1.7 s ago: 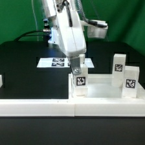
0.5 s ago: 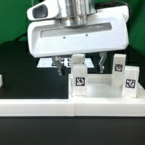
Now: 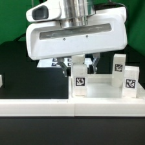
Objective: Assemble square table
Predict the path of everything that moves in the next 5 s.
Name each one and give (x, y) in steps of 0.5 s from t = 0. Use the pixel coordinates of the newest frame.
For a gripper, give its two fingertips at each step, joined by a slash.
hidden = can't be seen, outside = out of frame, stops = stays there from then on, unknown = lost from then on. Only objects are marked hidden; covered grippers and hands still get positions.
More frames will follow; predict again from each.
gripper: (70, 76)/(89, 74) (72, 75)/(84, 75) (73, 73)/(81, 75) (82, 74)/(83, 78) (83, 74)/(83, 79) (77, 74)/(95, 79) (67, 77)/(97, 79) (73, 77)/(89, 79) (73, 77)/(82, 80) (80, 77)/(79, 80) (74, 75)/(86, 80)

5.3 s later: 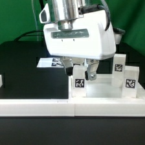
gripper: (71, 76)/(89, 80) (67, 77)/(96, 78) (73, 78)/(90, 79) (77, 77)/(86, 79) (80, 77)/(83, 80) (83, 77)/(80, 81) (82, 77)/(76, 80) (84, 72)/(86, 80) (78, 72)/(90, 79) (70, 74)/(94, 78) (73, 74)/(85, 77)

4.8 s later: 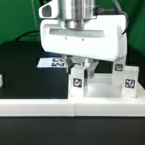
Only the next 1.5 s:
white table leg: (79, 82) (76, 81) (78, 81) (79, 81)
gripper: (73, 75)/(87, 78) (72, 73)/(83, 77) (73, 70)/(85, 72) (71, 49)/(94, 51)

